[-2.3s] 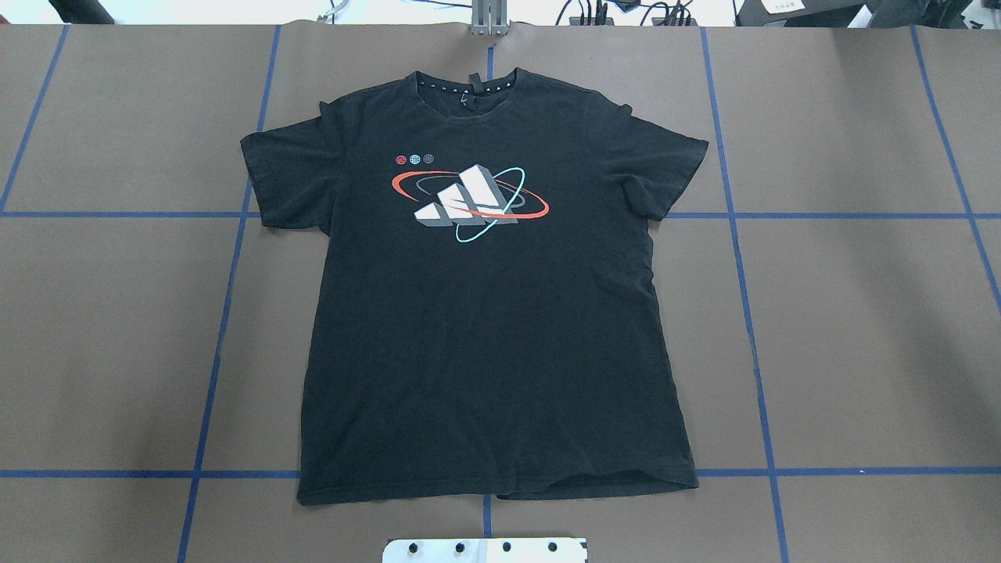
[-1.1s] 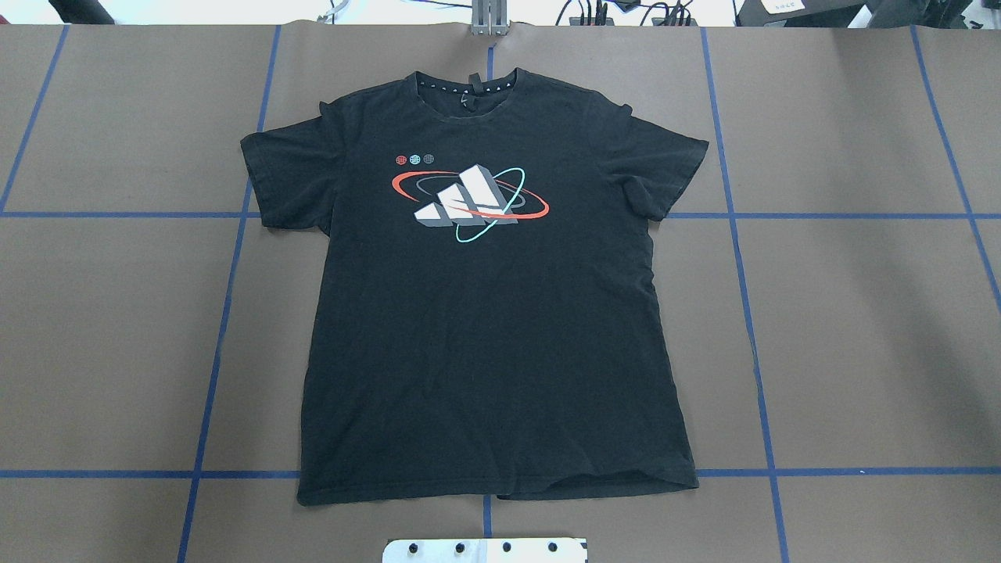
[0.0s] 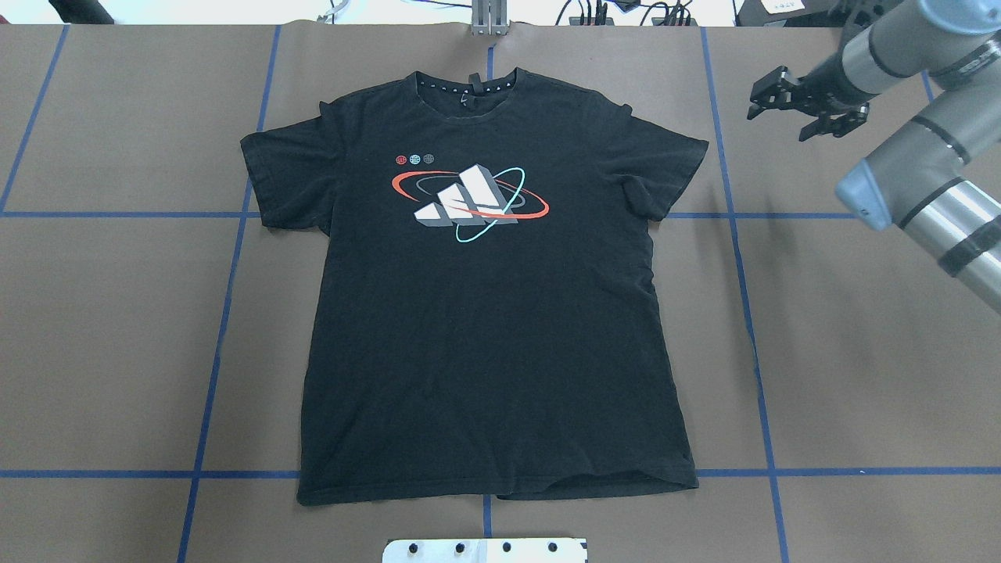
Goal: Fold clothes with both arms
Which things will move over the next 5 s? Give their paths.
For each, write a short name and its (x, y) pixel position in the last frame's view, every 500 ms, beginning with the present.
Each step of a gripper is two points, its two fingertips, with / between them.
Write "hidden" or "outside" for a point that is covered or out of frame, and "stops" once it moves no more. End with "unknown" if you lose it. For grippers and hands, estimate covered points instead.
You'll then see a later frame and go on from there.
robot's left gripper: outside outside outside outside outside outside outside outside (60, 104)/(102, 117) (162, 116)/(191, 128) (220, 129)/(242, 134)
robot's right gripper: (723, 115)/(767, 136) (687, 126)/(723, 141) (687, 136)/(714, 145) (690, 133)/(691, 133) (607, 122)/(608, 123) (562, 138)/(562, 139) (541, 138)/(557, 145) (541, 146)/(590, 168) (603, 186)/(653, 209) (636, 197)/(686, 220) (642, 199)/(692, 222)

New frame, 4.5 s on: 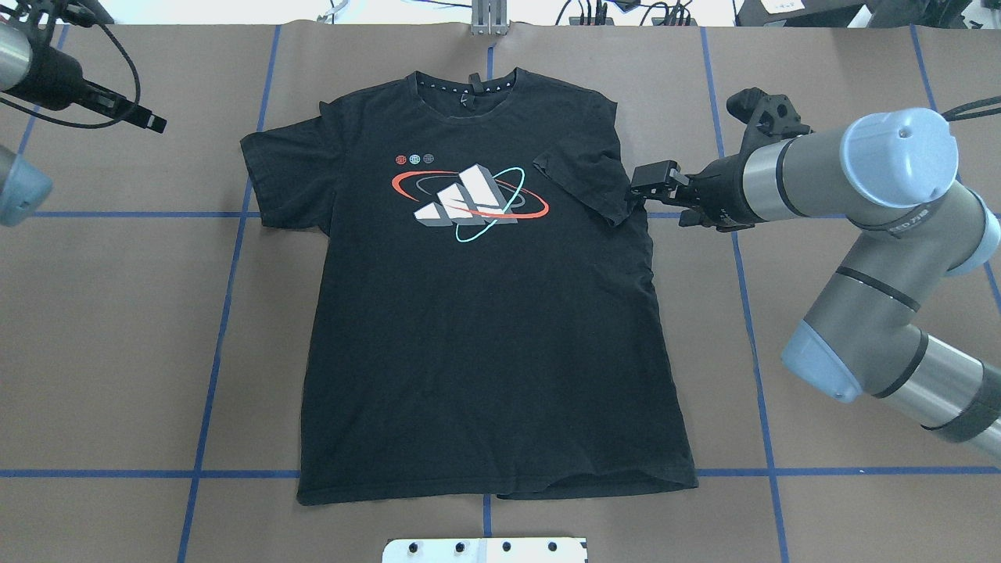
robot's left gripper: (168, 116)/(196, 127) (224, 130)/(245, 134) (238, 133)/(258, 137) (242, 136)/(260, 139) (244, 139)/(259, 142) (251, 127)/(251, 127) (302, 110)/(302, 110) (388, 120)/(389, 120) (400, 136)/(420, 130) (362, 160)/(400, 147) (346, 169)/(386, 155)
robot's right gripper: (637, 197)/(687, 220) (642, 199)/(692, 222) (642, 200)/(692, 223) (639, 199)/(689, 221) (638, 198)/(688, 221) (638, 198)/(688, 221) (640, 192)/(690, 215) (643, 189)/(693, 212) (639, 188)/(689, 212) (616, 225)/(668, 258) (626, 349)/(675, 387)

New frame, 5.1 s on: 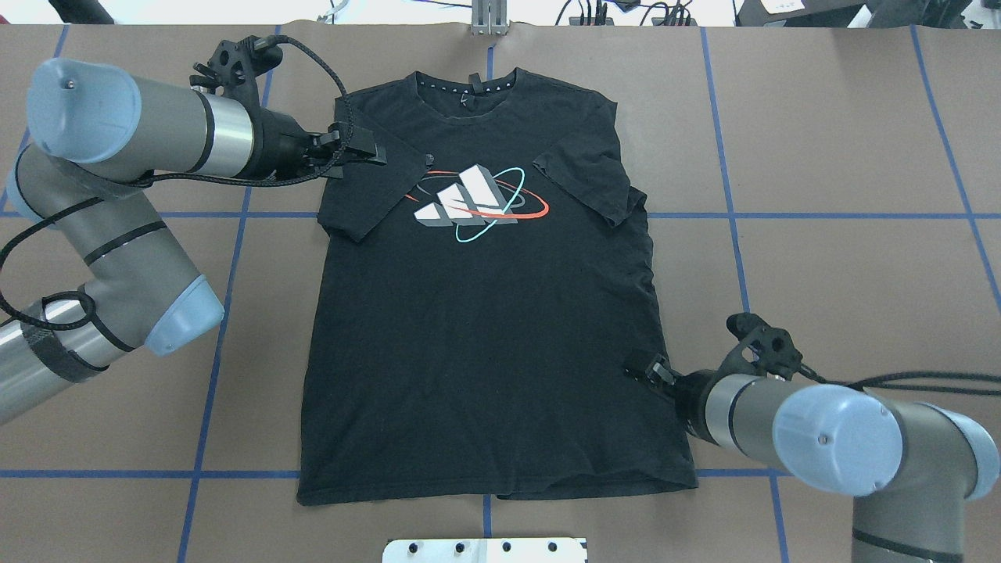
robot's left gripper: (344, 170)/(384, 156) (338, 174)/(378, 161) (336, 176)/(376, 163) (334, 178)/(374, 165) (333, 179)/(373, 166) (335, 178)/(374, 165) (300, 210)/(340, 195) (274, 343)/(313, 323) (285, 432)/(321, 427) (280, 442)/(313, 450) (273, 462)/(302, 475)
robot's right gripper: (633, 373)/(681, 411) (661, 438)/(711, 474) (666, 447)/(713, 479) (668, 451)/(709, 479) (677, 459)/(696, 471) (686, 468)/(687, 469) (705, 476)/(706, 477) (704, 483)/(705, 484) stops

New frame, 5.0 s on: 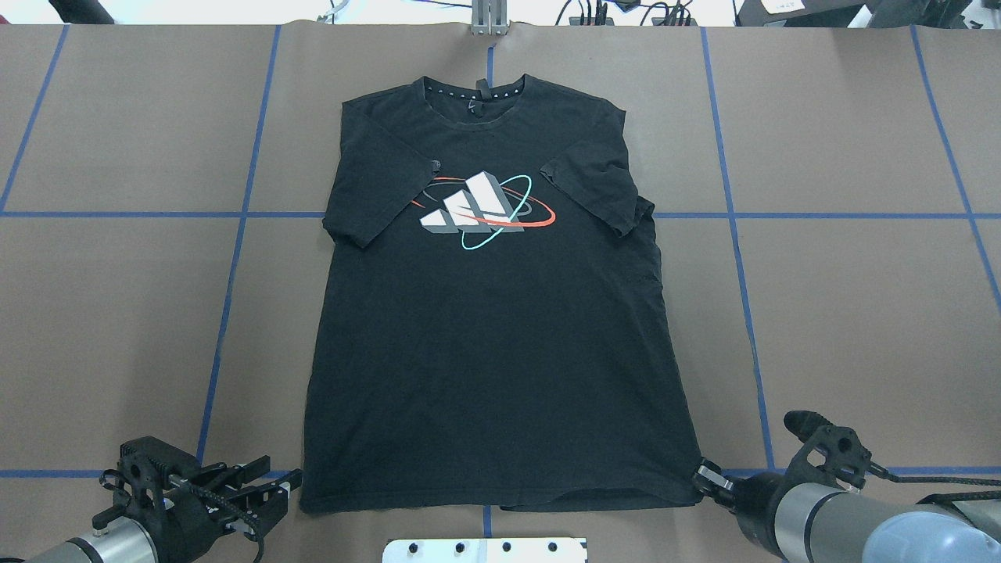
robot's left gripper: (273, 461)/(303, 474) (280, 472)/(306, 486) (299, 478)/(323, 491) (298, 479)/(322, 492) (297, 481)/(321, 494) (299, 485)/(320, 497) (301, 490)/(318, 500) (312, 494)/(313, 494) (318, 491)/(318, 492) (324, 490)/(325, 490) (306, 489)/(307, 489)
robot's right gripper: (701, 483)/(702, 484) (701, 481)/(702, 482) (701, 478)/(702, 479) (701, 477)/(702, 477) (700, 477)/(701, 477) (700, 476)/(701, 476) (700, 472)/(701, 473) (691, 467)/(692, 467) (693, 461)/(694, 461) (705, 443)/(706, 444) (719, 430)/(720, 431)

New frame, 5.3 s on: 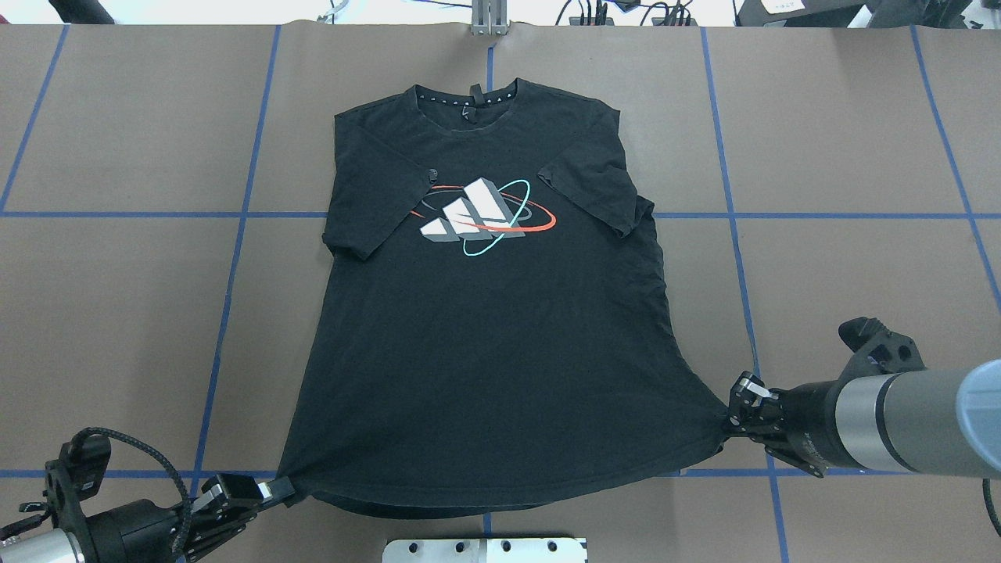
black printed t-shirt: (496, 310) (494, 311) (502, 325) (515, 342) (523, 354) (529, 355) (521, 311) (514, 274) (512, 266) (509, 245) (493, 231)
robot's left gripper: (295, 485)/(296, 485) (277, 473)/(277, 472) (284, 462)/(284, 461) (283, 458)/(283, 457) (290, 476)/(290, 475) (308, 499)/(308, 498) (307, 400)/(307, 399) (293, 296)/(293, 294) (305, 213)/(305, 212) (320, 164)/(320, 163) (301, 152)/(301, 151)
robot's right gripper: (726, 425)/(727, 426) (737, 428)/(738, 429) (763, 442)/(764, 444) (787, 462)/(788, 463) (801, 487)/(802, 488) (822, 468)/(823, 470) (798, 373)/(799, 375) (759, 275)/(760, 276) (735, 197)/(736, 198) (707, 149)/(708, 150) (685, 133)/(686, 134)

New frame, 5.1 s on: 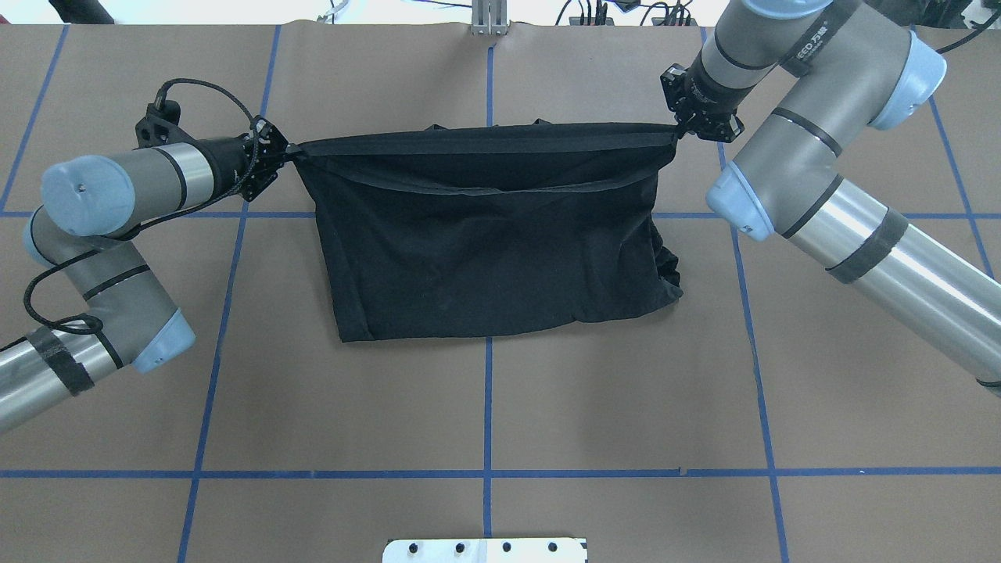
black printed t-shirt: (490, 228) (485, 228) (481, 228) (477, 227) (477, 227) (477, 227) (477, 227) (477, 227) (477, 228) (483, 234) (511, 263)
robot's left gripper: (299, 152)/(299, 151) (296, 153)/(297, 153) (293, 157)/(293, 156) (294, 157)/(294, 156) (290, 143)/(295, 124) (288, 136)/(298, 83) (288, 134)/(297, 82) (286, 135)/(295, 82) (285, 135)/(294, 83) (285, 136)/(294, 83) (297, 129)/(306, 73)
robot's right gripper: (680, 134)/(681, 135) (655, 144)/(656, 145) (649, 142)/(654, 146) (642, 135)/(655, 147) (631, 125)/(652, 145) (632, 153)/(664, 185) (650, 234)/(688, 264) (644, 268)/(682, 294) (649, 282)/(662, 291) (673, 296)/(674, 297) (666, 390)/(667, 391)

